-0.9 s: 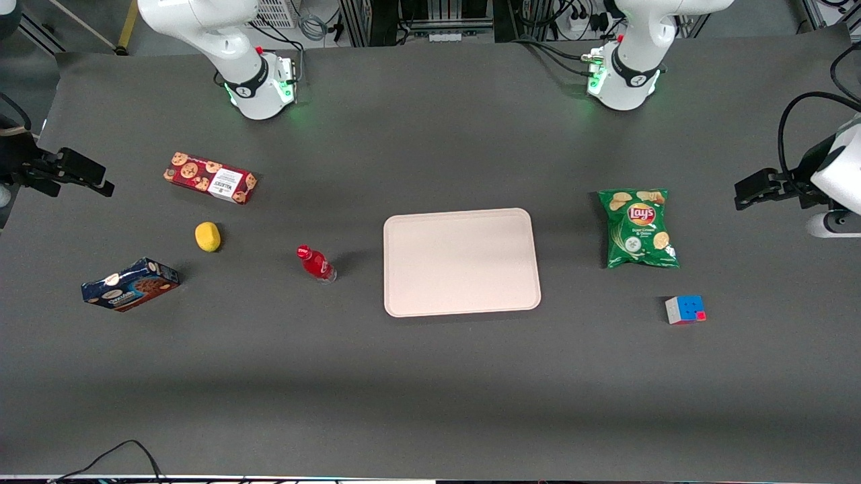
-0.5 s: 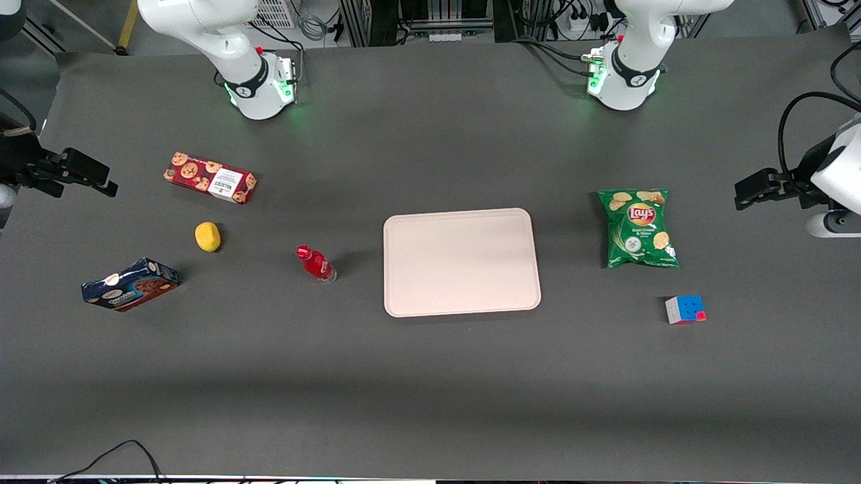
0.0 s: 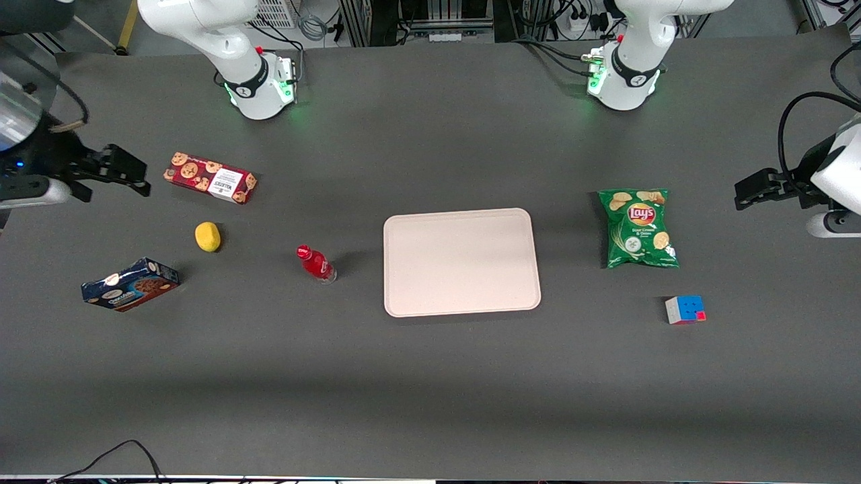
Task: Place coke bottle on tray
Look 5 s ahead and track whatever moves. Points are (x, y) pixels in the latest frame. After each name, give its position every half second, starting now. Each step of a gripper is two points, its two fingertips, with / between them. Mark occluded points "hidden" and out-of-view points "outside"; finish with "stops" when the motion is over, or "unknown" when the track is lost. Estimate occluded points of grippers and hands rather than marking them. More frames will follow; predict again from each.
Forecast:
red coke bottle: (316, 263) (316, 263) (316, 263) (316, 263) (316, 263) (316, 263) (312, 261) (301, 247) (344, 239) (389, 266) (402, 282)
gripper: (96, 198)/(150, 193) (211, 218)/(261, 213) (264, 245)/(309, 240) (285, 254)/(325, 250) (289, 254)/(328, 249) (297, 255)/(320, 252) (299, 257)/(312, 255) (272, 226)/(288, 225) (301, 201)/(319, 200) (380, 255)/(396, 254) (392, 272)/(406, 272)

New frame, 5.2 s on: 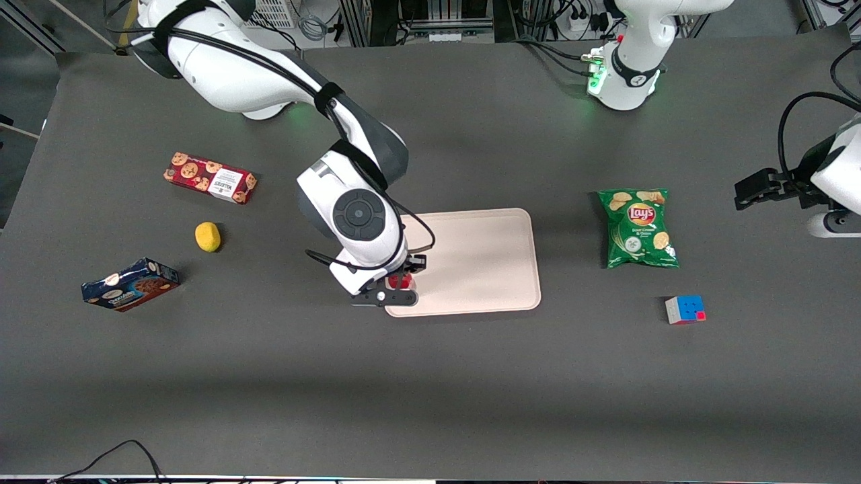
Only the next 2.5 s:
gripper: (392, 272)/(406, 273) (395, 277)/(409, 278) (388, 278)/(417, 279) (345, 280)/(390, 285) (208, 257)/(258, 258) (124, 231)/(169, 230)

